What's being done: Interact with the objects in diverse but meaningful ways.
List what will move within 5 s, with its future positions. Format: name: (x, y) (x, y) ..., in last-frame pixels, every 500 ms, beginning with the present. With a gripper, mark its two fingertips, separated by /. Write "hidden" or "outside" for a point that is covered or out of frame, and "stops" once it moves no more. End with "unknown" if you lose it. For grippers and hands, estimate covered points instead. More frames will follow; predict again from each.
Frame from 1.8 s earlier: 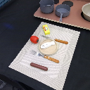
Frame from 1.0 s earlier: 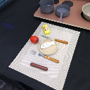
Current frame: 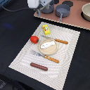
yellow butter box: (46, 30) (46, 30) (46, 30) (46, 30) (46, 30) (46, 30) (46, 30) (48, 26) (46, 23) (38, 27) (29, 34)
gripper: (40, 14)/(47, 8) (39, 20)/(47, 15) (39, 24)/(49, 20) (40, 27)/(50, 24) (40, 29)/(50, 26) (42, 30)/(51, 28) (42, 31)/(52, 29) (46, 29)/(50, 28) (44, 23)/(48, 22) (36, 25)/(41, 24) (26, 33)/(31, 32)

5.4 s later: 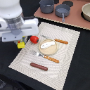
yellow butter box: (22, 42) (21, 49) (21, 55) (20, 58) stops
gripper: (18, 41)/(24, 40) (17, 49)/(23, 49) (18, 55)/(24, 55) (15, 60)/(21, 60) (15, 60)/(30, 58) (20, 45)/(37, 41) (32, 27)/(49, 22) (45, 15)/(59, 10) (51, 8)/(64, 3) (55, 4)/outside (56, 3)/outside

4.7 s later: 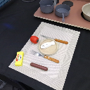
gripper: (56, 2)/outside (56, 5)/(65, 0) (56, 8)/(64, 4) (55, 11)/(63, 7) (54, 14)/(63, 10) (54, 16)/(62, 11) (55, 16)/(62, 11) (54, 16)/(61, 11) (56, 15)/(60, 12) (58, 14)/(58, 14) (58, 13)/(59, 13)

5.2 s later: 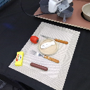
gray frying pan: (66, 12) (66, 15) (62, 18) (58, 20) (53, 21) (46, 21) (39, 21) (35, 22) (33, 23) (33, 24) (33, 24)
gripper: (60, 13)/(60, 13) (59, 15)/(59, 15) (55, 19)/(55, 19) (51, 20)/(51, 20) (45, 22)/(45, 22) (38, 21)/(39, 21) (33, 21)/(33, 21) (28, 22)/(28, 22) (26, 23)/(26, 23) (25, 24)/(28, 23) (23, 15)/(32, 12)

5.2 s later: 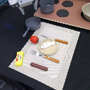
red toy tomato: (34, 40) (34, 40) (34, 40) (34, 40) (34, 40) (34, 40) (34, 40) (34, 40) (34, 40) (35, 39) (38, 36)
gripper: (23, 12)/(34, 8) (29, 11)/(41, 7) (31, 16)/(42, 11) (30, 21)/(39, 15) (32, 27)/(41, 20) (33, 34)/(42, 27) (33, 39)/(40, 31) (32, 41)/(39, 33) (31, 43)/(38, 35) (32, 44)/(38, 36) (33, 42)/(37, 38)

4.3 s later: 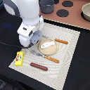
red toy tomato: (34, 40) (37, 37) (40, 35) (42, 33) (49, 28) (52, 27) hidden hidden (54, 30) stops
gripper: (31, 44)/(38, 36) (33, 42)/(37, 38) (34, 42)/(38, 37) (41, 34)/(44, 29) (48, 29)/(51, 24) (52, 29)/(54, 24) (54, 29)/(57, 25) (55, 31)/(57, 26) (54, 32)/(58, 26) (57, 31)/(62, 23) (59, 29)/(64, 21)

